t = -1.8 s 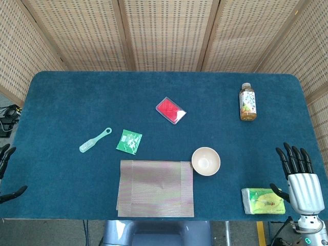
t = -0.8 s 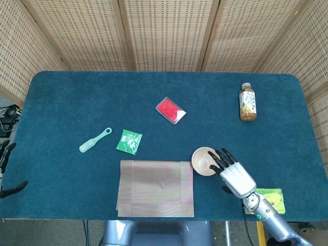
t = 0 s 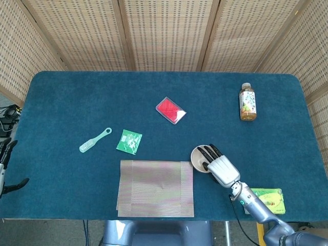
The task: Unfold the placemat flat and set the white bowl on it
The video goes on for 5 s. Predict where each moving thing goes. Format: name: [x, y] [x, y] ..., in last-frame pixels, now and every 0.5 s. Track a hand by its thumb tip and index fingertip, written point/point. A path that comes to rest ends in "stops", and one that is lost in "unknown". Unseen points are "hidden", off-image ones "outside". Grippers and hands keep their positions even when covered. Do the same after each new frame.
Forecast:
white bowl: [205, 159] [220, 141] [240, 132] [252, 136] [252, 140] stops
left robot hand: [29, 179]/[17, 140] [29, 180]/[18, 141] [30, 180]/[19, 142] [32, 180]/[21, 142] [42, 186]/[37, 151] [88, 211]/[99, 191] [105, 217]/[117, 205] [114, 216]/[127, 206] [119, 214]/[132, 205] [122, 212]/[134, 204] [123, 212]/[134, 204]
right robot hand: [209, 174]/[204, 165] [226, 155]/[223, 148] [246, 145]/[245, 139] [258, 152]/[256, 133] [261, 163]/[261, 127] [273, 173]/[279, 137] stops

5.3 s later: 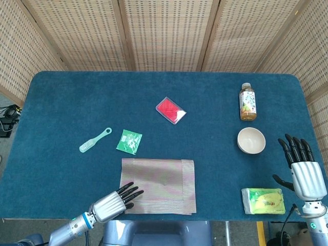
brown woven placemat: [158, 187] [158, 186] [159, 185] [158, 184] [157, 176] [156, 158] [157, 161] stops
left robot hand: [123, 212]/[133, 205] [125, 211]/[132, 205] [128, 207]/[134, 203] [133, 184]/[137, 179] [130, 144]/[133, 140] [117, 111]/[119, 107] [111, 115]/[107, 78] [60, 133]/[49, 93] [47, 150]/[34, 111] [51, 150]/[42, 111] [54, 151]/[45, 112]
right robot hand: [273, 175]/[279, 139] [273, 176]/[279, 139] [273, 176]/[279, 139] [274, 174]/[280, 138] [275, 171]/[281, 135] [276, 169]/[281, 134] [266, 174]/[265, 139] [232, 192]/[213, 168] [208, 206]/[187, 192] [195, 207]/[175, 197] [187, 205]/[170, 194]

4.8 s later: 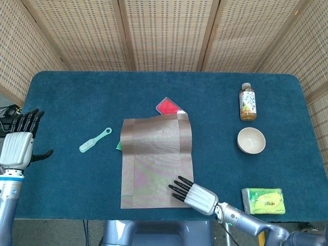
brown woven placemat: [157, 161] [157, 161] [157, 161] [159, 164] [165, 170] [180, 173] [185, 167] [188, 163] [190, 161] stops
left robot hand: [53, 151]/[44, 112] [55, 151]/[47, 112] [56, 151]/[48, 113] [56, 152]/[49, 113] [57, 153]/[50, 115] [59, 154]/[52, 116] [60, 154]/[54, 116] [60, 155]/[56, 117] [66, 154]/[64, 117] [88, 153]/[97, 121] [112, 160]/[129, 137]
right robot hand: [190, 206]/[172, 195] [183, 204]/[167, 194] [178, 199]/[164, 190] [177, 200]/[172, 195] [186, 204]/[181, 200] [211, 192]/[206, 188] [220, 169]/[213, 161] [237, 145]/[223, 125] [249, 140]/[236, 110] [251, 162]/[247, 129] [252, 171]/[250, 137]

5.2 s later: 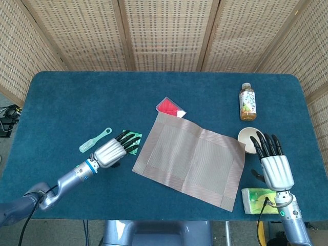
brown woven placemat: [190, 161] [190, 161] [190, 161] [191, 161] [193, 160] [193, 161] [193, 161] [192, 161] [186, 164] [168, 169] [156, 173]
left robot hand: [120, 164]/[139, 146] [128, 167]/[149, 151] [133, 167]/[154, 154] [137, 166]/[155, 156] [140, 166]/[156, 157] [142, 166]/[154, 160] [144, 167]/[152, 162] [144, 167]/[150, 162] [133, 174]/[140, 169] [116, 183]/[122, 178] [105, 191]/[110, 187]
right robot hand: [252, 170]/[251, 137] [252, 170]/[252, 136] [252, 170]/[252, 136] [252, 170]/[252, 136] [252, 170]/[252, 137] [252, 171]/[252, 137] [252, 171]/[252, 137] [251, 171]/[251, 138] [250, 173]/[250, 139] [249, 176]/[249, 142] [249, 177]/[249, 143]

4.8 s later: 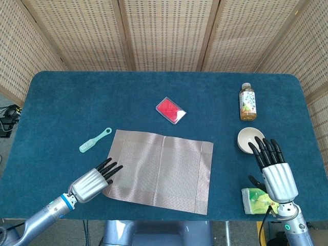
white bowl: [251, 140] [251, 140] [251, 140] [251, 140] [251, 140] [251, 140] [251, 140] [244, 140] [210, 148] [171, 164] [159, 174]
brown woven placemat: [159, 171] [151, 176] stops
left robot hand: [107, 187]/[112, 182] [102, 199]/[108, 195] [96, 204]/[116, 186] [84, 182]/[97, 150] [61, 159]/[58, 122] [53, 153]/[46, 114] [53, 152]/[45, 113] [55, 153]/[47, 114] [56, 152]/[48, 113] [54, 151]/[45, 112] [52, 150]/[44, 112]
right robot hand: [249, 176]/[249, 143] [249, 177]/[249, 143] [250, 176]/[250, 143] [254, 174]/[257, 138] [256, 168]/[257, 133] [252, 163]/[251, 138] [249, 157]/[250, 149] [242, 156]/[244, 152] [215, 164]/[215, 159] [181, 176]/[174, 169] [169, 183]/[162, 176]

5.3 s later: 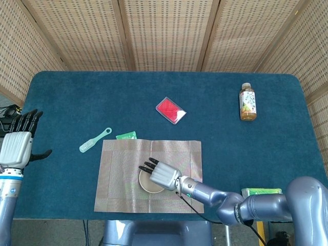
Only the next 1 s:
right robot hand: [162, 187]/[155, 180] [162, 188]/[147, 179] [170, 188]/[146, 171]

